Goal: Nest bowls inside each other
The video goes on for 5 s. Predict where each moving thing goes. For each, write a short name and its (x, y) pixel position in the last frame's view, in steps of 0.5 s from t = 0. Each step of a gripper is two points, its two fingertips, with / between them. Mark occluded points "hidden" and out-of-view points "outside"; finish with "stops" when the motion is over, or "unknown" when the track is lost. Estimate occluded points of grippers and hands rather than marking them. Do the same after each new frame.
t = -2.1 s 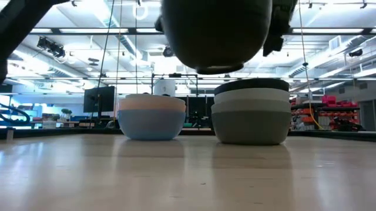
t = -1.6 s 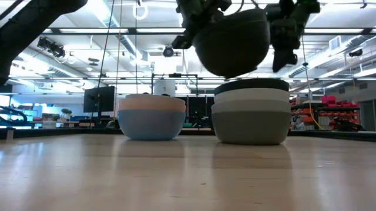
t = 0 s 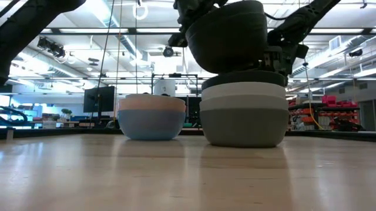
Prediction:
dark grey bowl: (244, 128) (232, 128) (230, 128) (228, 128) (226, 128) (229, 128) stops
light grey bowl: (244, 115) (232, 113) (230, 113) (228, 112) (226, 112) (229, 111) stops
white bowl: (244, 103) (229, 98) (228, 98) (225, 98) (228, 97) (231, 97) stops
black bowl: (244, 91) (229, 86) (227, 85) (224, 85) (228, 84) (231, 84) stops
black bowl: (227, 43) (222, 32) (221, 55) (223, 69) (227, 78) (231, 77) stops
black bowl: (226, 32) (222, 19) (220, 42) (222, 56) (227, 64) (231, 63) stops
left gripper: (206, 50)/(211, 47) (200, 45)/(206, 42) (199, 63)/(204, 61) (199, 73)/(204, 70) (202, 77)/(209, 75) (194, 72)/(215, 69) (181, 47)/(192, 43) (164, 22)/(168, 19) outside outside outside
right gripper: (253, 89)/(258, 91) (249, 83)/(255, 86) (249, 86)/(255, 88) (247, 86)/(253, 88) (248, 86)/(254, 88) (247, 83)/(257, 86) (239, 71)/(253, 74) (236, 61)/(252, 64) (237, 62)/(256, 64) (224, 67)/(243, 69) (209, 70)/(227, 71)

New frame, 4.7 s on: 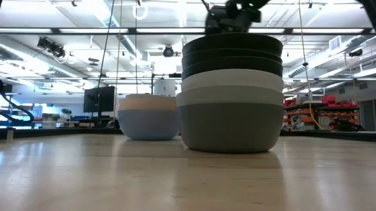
blue bowl: (152, 125) (152, 125) (152, 125) (152, 125) (152, 125) (154, 125) (159, 125) (164, 125) stops
pink bowl: (152, 114) (152, 114) (152, 114) (152, 114) (152, 114) (155, 114) (160, 114) (164, 114) stops
small pale bowl: (154, 108) (154, 108) (154, 108) (154, 108) (154, 108) (157, 108) (161, 108) (165, 108) stops
right gripper: (215, 69)/(234, 70) (205, 70)/(223, 71) (195, 73)/(213, 75) (188, 89)/(204, 90) (179, 86)/(197, 87) (177, 92)/(194, 93) (179, 99)/(196, 100) (181, 105)/(197, 107) (188, 94)/(204, 95) (207, 82)/(223, 83) (229, 79)/(246, 80)

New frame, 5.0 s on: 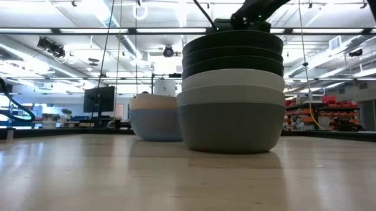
dark grey bowl: (231, 128) (230, 128) (224, 128) (214, 128) stops
light grey bowl: (231, 111) (230, 111) (224, 108) (214, 108) (213, 109) stops
white bowl: (233, 96) (231, 94) (222, 88) (212, 82) (210, 84) stops
black bowl: (233, 83) (231, 81) (221, 72) (211, 65) (210, 66) stops
black bowl: (233, 74) (231, 72) (221, 61) (211, 51) (209, 52) stops
black bowl: (233, 60) (231, 57) (221, 43) (211, 31) (209, 31) stops
right gripper: (229, 79)/(246, 80) (234, 75)/(249, 76) (229, 57)/(243, 58) (222, 49)/(236, 50) (213, 60)/(228, 61) (204, 71)/(221, 72) (197, 88)/(212, 89) (189, 105)/(203, 107) (192, 106)/(202, 107) (195, 106)/(202, 107) (198, 105)/(203, 105)

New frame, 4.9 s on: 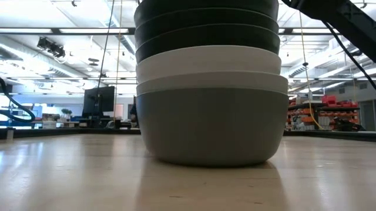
dark grey bowl: (212, 128) (212, 128) (212, 128) (212, 128) (212, 128) (214, 128) (245, 128) (268, 128) stops
light grey bowl: (212, 111) (212, 111) (212, 111) (212, 111) (212, 111) (214, 110) (244, 109) (267, 110) stops
white bowl: (209, 86) (209, 86) (209, 86) (209, 86) (209, 86) (220, 87) (249, 90) (271, 93) stops
black bowl: (208, 67) (208, 67) (208, 67) (208, 67) (208, 67) (219, 68) (249, 73) (271, 78) stops
black bowl: (207, 53) (207, 53) (207, 53) (207, 53) (207, 53) (219, 54) (249, 61) (271, 66) stops
black bowl: (206, 32) (206, 32) (206, 32) (206, 32) (206, 32) (219, 33) (251, 41) (272, 48) stops
blue bowl: hidden hidden hidden hidden hidden hidden (228, 16) (251, 6) (273, 2) (277, 3) (276, 8)
left gripper: outside outside outside outside outside (53, 115)/(65, 115) (116, 118)/(125, 118) (146, 117)/(154, 117) (129, 99)/(135, 99) (140, 76)/(145, 76) (160, 79)/(163, 79)
right gripper: (197, 107)/(201, 107) (203, 96)/(207, 96) (209, 85)/(213, 85) (222, 59)/(227, 59) (235, 32)/(240, 32) (247, 13)/(251, 13) outside outside outside outside outside

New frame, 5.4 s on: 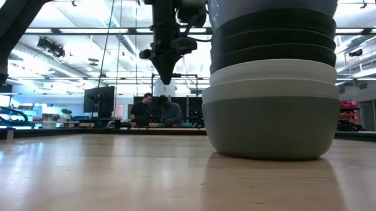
dark grey bowl: (271, 128) (266, 128) (264, 128) stops
light grey bowl: (270, 111) (266, 113) (264, 113) stops
white bowl: (273, 93) (263, 97) (261, 97) stops
black bowl: (273, 78) (262, 84) (260, 84) stops
black bowl: (273, 64) (262, 70) (260, 71) stops
black bowl: (273, 46) (262, 53) (260, 55) (258, 58) stops
blue bowl: (273, 21) (263, 30) (260, 32) stops
left gripper: (165, 84)/(169, 84) (167, 86)/(171, 86) (167, 86)/(171, 86) (168, 86)/(171, 86) (168, 83)/(172, 82) (170, 56)/(174, 56) (175, 11)/(179, 9) outside outside outside outside

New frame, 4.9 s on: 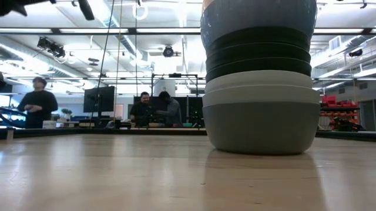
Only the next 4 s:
left gripper: outside outside outside outside outside (105, 26)/(105, 29) (104, 36)/(104, 39) (104, 60)/(103, 63) (106, 69)/(105, 73)
right gripper: outside outside outside outside outside (335, 5)/(337, 8) (341, 8)/(343, 12) (356, 27)/(358, 30) (351, 39)/(354, 42)

